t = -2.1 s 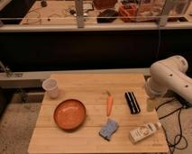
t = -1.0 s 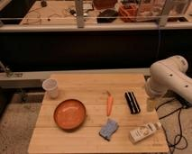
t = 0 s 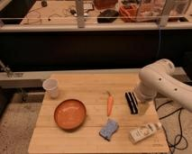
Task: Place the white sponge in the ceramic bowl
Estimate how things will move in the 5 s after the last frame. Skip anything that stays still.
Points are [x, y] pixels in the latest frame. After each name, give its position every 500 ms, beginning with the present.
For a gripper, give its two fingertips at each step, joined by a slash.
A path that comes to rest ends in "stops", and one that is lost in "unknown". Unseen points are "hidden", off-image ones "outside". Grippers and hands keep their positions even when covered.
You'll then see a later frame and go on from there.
robot's right gripper: [141, 115]/[134, 93] [134, 119]/[126, 97] [131, 121]/[120, 100] [127, 124]/[115, 104] [125, 127]/[111, 108] [122, 130]/[107, 112] [120, 133]/[105, 116] [120, 135]/[103, 120] [120, 137]/[103, 123] [116, 137]/[105, 127] [112, 130]/[110, 128]

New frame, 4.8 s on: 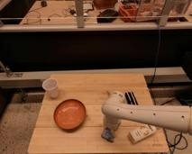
blue-grey sponge: [111, 132] [110, 127] [107, 121] [102, 117] [98, 115] [94, 112] [89, 111] [85, 110] [83, 110] [82, 109] [81, 109]
robot's right gripper: [113, 134]/[108, 130] [110, 125]/[108, 124] [106, 120]/[104, 119] [102, 117]/[101, 116] [98, 114]/[96, 113] [92, 112]/[91, 111] [88, 111]/[86, 110] [84, 110]/[83, 109] [82, 110]/[81, 109] [82, 109]/[80, 109] [80, 109]/[79, 109]

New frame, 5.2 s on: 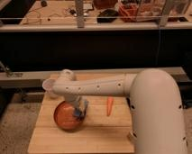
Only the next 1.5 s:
blue-grey sponge: [81, 109] [80, 110] [80, 110] [73, 115]
robot's right gripper: [80, 109]/[79, 109] [84, 112]/[74, 107] [87, 113]/[70, 106] [87, 113]/[70, 107]

